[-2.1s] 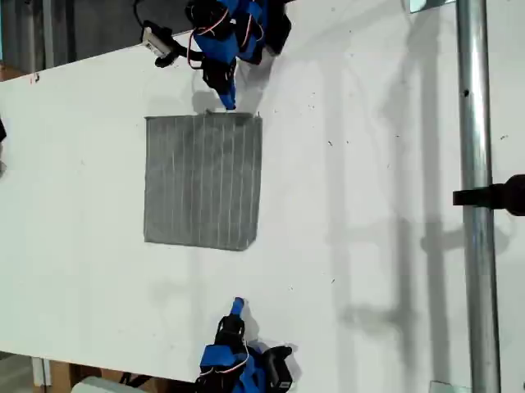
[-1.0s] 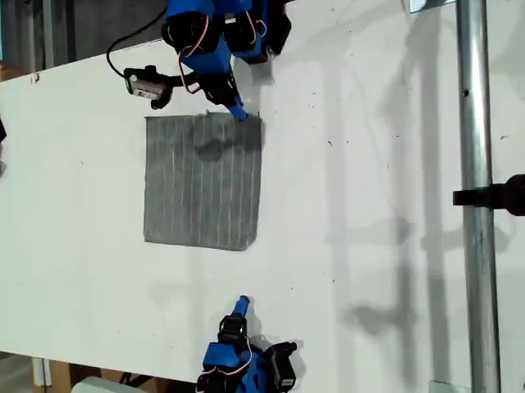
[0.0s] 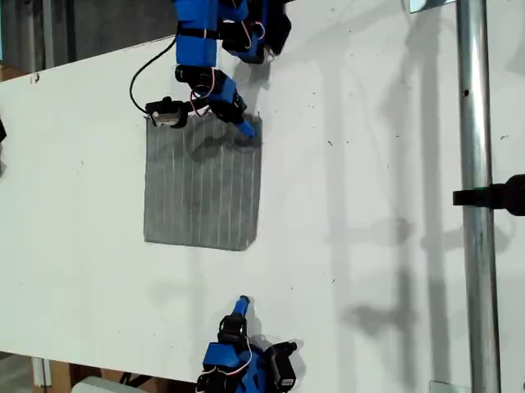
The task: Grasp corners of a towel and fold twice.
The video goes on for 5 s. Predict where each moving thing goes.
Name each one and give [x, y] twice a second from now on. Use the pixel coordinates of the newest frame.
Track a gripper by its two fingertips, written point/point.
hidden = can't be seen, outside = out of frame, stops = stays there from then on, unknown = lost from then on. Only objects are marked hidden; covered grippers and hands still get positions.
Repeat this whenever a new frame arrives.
gray striped towel: [203, 181] [203, 180] [203, 178] [203, 178] [203, 178] [203, 178] [203, 178] [203, 178] [201, 180] [208, 180] [224, 182]
robot's left gripper: [245, 299]/[245, 298] [246, 299]/[246, 298] [246, 299]/[246, 298] [233, 300]/[233, 300] [220, 269]/[220, 269] [226, 232]/[240, 217] [231, 235]/[246, 219] [237, 236]/[250, 221] [238, 239]/[239, 237] [239, 244]/[240, 244] [256, 250]/[257, 249]
robot's right gripper: [243, 113]/[237, 92] [245, 113]/[241, 97] [246, 119]/[246, 119] [246, 121]/[246, 120] [246, 121]/[246, 121] [247, 121]/[247, 121] [247, 121]/[247, 121] [248, 121]/[248, 121] [248, 123]/[247, 123] [251, 123]/[251, 123] [281, 135]/[281, 135]

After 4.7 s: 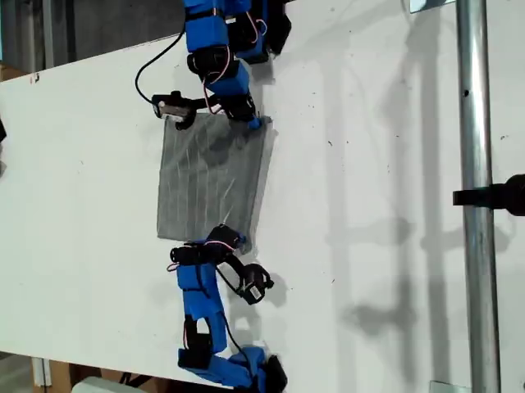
gray striped towel: [211, 179] [230, 184] [223, 183] [213, 182] [208, 183] [205, 183] [207, 184] [208, 185] [208, 186] [209, 186] [213, 179]
robot's left gripper: [239, 243]/[240, 242] [267, 253]/[267, 253] [229, 244]/[229, 244] [188, 239]/[188, 239] [186, 242]/[186, 242] [206, 247]/[208, 244] [195, 262]/[204, 244] [204, 290]/[213, 273] [219, 300]/[221, 297] stops
robot's right gripper: [255, 124]/[255, 123] [290, 140]/[290, 140] [237, 123]/[237, 123] [187, 125]/[187, 125] [184, 130]/[184, 129] [212, 121]/[212, 120] [197, 96]/[199, 74] [193, 88]/[201, 66] [200, 105]/[207, 80] [206, 146]/[208, 130] [216, 117]/[216, 116]

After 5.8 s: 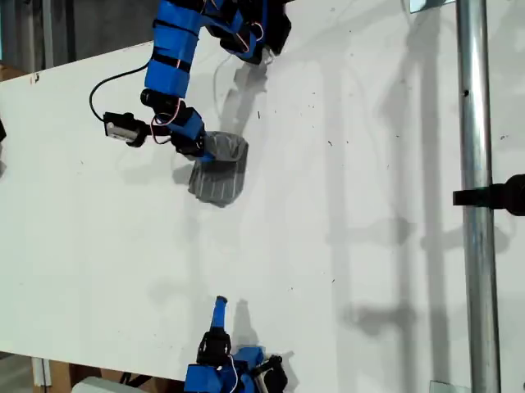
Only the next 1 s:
robot's left gripper: [221, 300]/[223, 298] [222, 300]/[224, 298] [230, 290]/[231, 288]
robot's right gripper: [206, 158]/[206, 157] [169, 172]/[173, 163] [188, 115]/[188, 115]

